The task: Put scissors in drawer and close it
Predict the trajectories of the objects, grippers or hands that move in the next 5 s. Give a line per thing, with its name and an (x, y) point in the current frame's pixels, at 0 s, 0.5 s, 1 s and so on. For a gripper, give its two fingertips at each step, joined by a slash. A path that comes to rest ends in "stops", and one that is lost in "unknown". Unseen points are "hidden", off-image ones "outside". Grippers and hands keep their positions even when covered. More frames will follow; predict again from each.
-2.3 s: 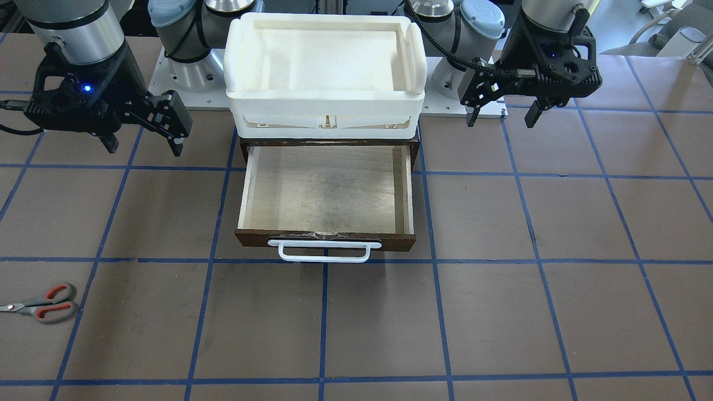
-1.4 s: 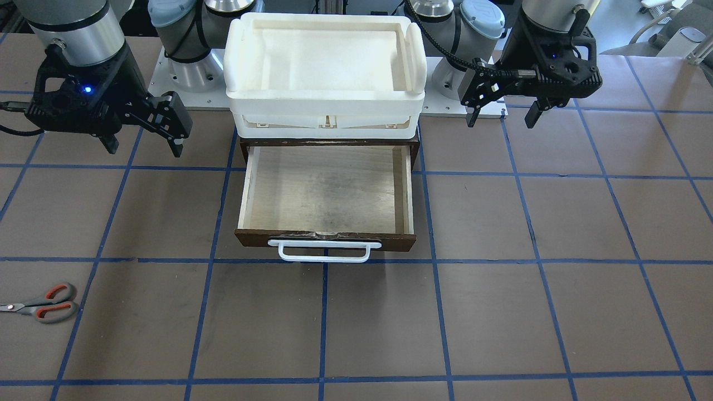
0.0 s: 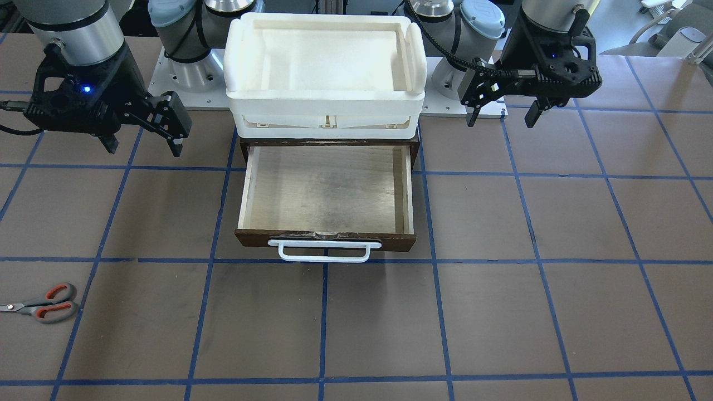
left gripper: (113, 151)/(177, 155) (110, 154)/(176, 157) (96, 158)/(162, 161) (80, 164)/(147, 165) (51, 195)/(111, 179) (22, 225)/(75, 194) (2, 256)/(46, 211) (5, 283)/(38, 235) (5, 299)/(32, 252) (5, 315)/(26, 269) (12, 326)/(28, 281)

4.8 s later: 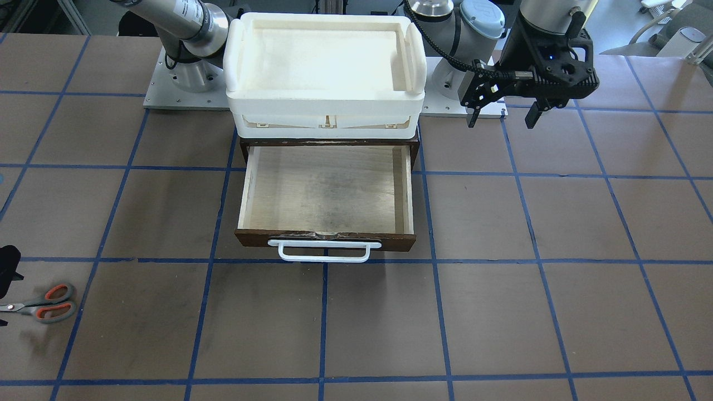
scissors with orange-grey handles: (29, 305) (29, 305) (28, 306) (23, 306) (48, 292) (110, 263) (172, 234) (238, 210) (290, 199) (310, 196) (329, 194)
left gripper: (6, 324)/(22, 278) (20, 327)/(35, 285) (20, 323)/(32, 292) (13, 318)/(23, 298) (32, 302)/(41, 288) (88, 274)/(97, 259) (144, 246)/(152, 230) (211, 221)/(218, 206) (270, 208)/(276, 195) (297, 208)/(301, 194) (323, 207)/(326, 194)
right gripper: (470, 127)/(529, 128) (471, 127)/(530, 128) (475, 128)/(534, 128) (482, 128)/(542, 127) (484, 128)/(544, 126) (478, 126)/(538, 126) (472, 125)/(531, 126) stops

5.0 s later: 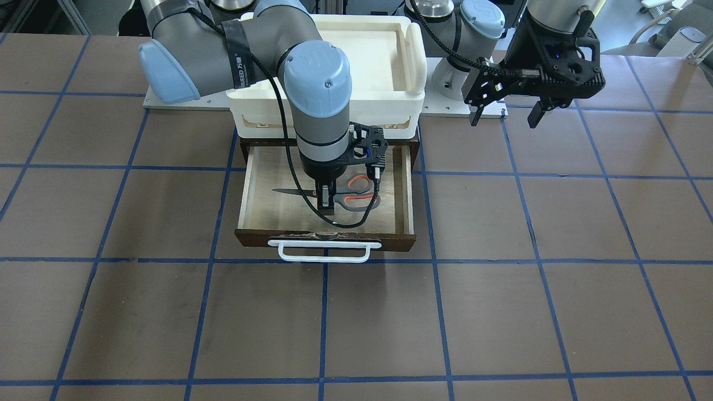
scissors with orange-grey handles: (331, 194) (333, 205) (334, 212) stops
left gripper: (325, 207)/(328, 194) (318, 215)/(321, 201) (280, 217)/(296, 203) (189, 211)/(237, 196) (133, 198)/(199, 187) (118, 179)/(185, 175) (112, 168)/(179, 167) (113, 165)/(179, 164) stops
right gripper: (472, 126)/(531, 127) (472, 125)/(531, 126) (473, 132)/(533, 134) (476, 153)/(539, 155) (460, 184)/(524, 185) (422, 225)/(487, 227) (395, 248)/(460, 250) (376, 257)/(440, 259) (358, 266)/(423, 268) (352, 277)/(417, 277) (347, 288)/(412, 286)

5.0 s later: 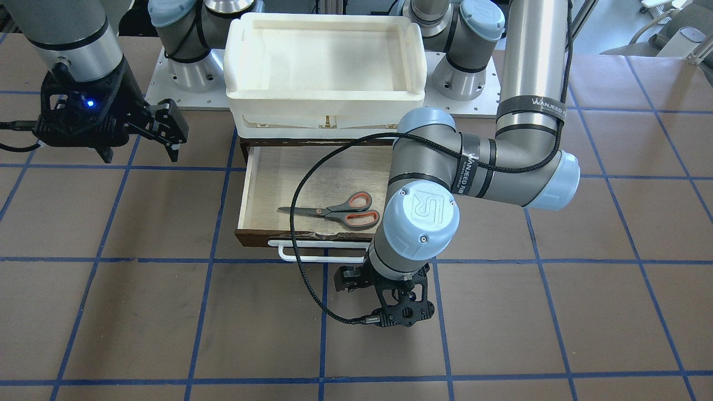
scissors with orange-grey handles: (334, 212) (334, 212) (334, 212) (334, 210) (334, 203) (334, 196) (335, 186) (336, 175) (336, 164) hidden hidden
wooden drawer with white handle: (326, 200) (326, 200) (326, 200) (327, 199) (327, 193) (327, 187) (328, 180) (329, 173) (329, 167) (329, 163) (329, 160)
right gripper: (346, 288)/(411, 286) (344, 284)/(407, 281) (341, 279)/(404, 276) (339, 272)/(402, 269) (341, 262)/(403, 260) (343, 252)/(405, 250) (345, 240)/(407, 238) (347, 227)/(409, 224) (349, 214)/(410, 211) (350, 205)/(411, 201) (352, 196)/(411, 192)

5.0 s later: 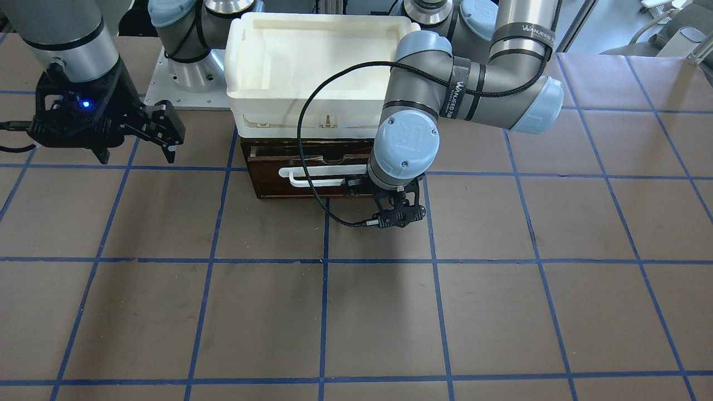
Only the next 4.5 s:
left gripper: (104, 163)/(172, 162) (104, 163)/(172, 162) (104, 163)/(172, 162) (104, 163)/(172, 162) (104, 165)/(172, 164) (113, 165)/(179, 163) (122, 166)/(187, 161) (130, 167)/(193, 162) (125, 175)/(190, 170) (121, 182)/(186, 178)
right gripper: (352, 195)/(411, 192) (352, 187)/(408, 183) (350, 184)/(407, 182) (349, 183)/(407, 181) (369, 197)/(430, 196) (401, 182)/(462, 181) (434, 164)/(495, 164) (460, 148)/(521, 150) (459, 144)/(520, 145) (458, 139)/(518, 140)

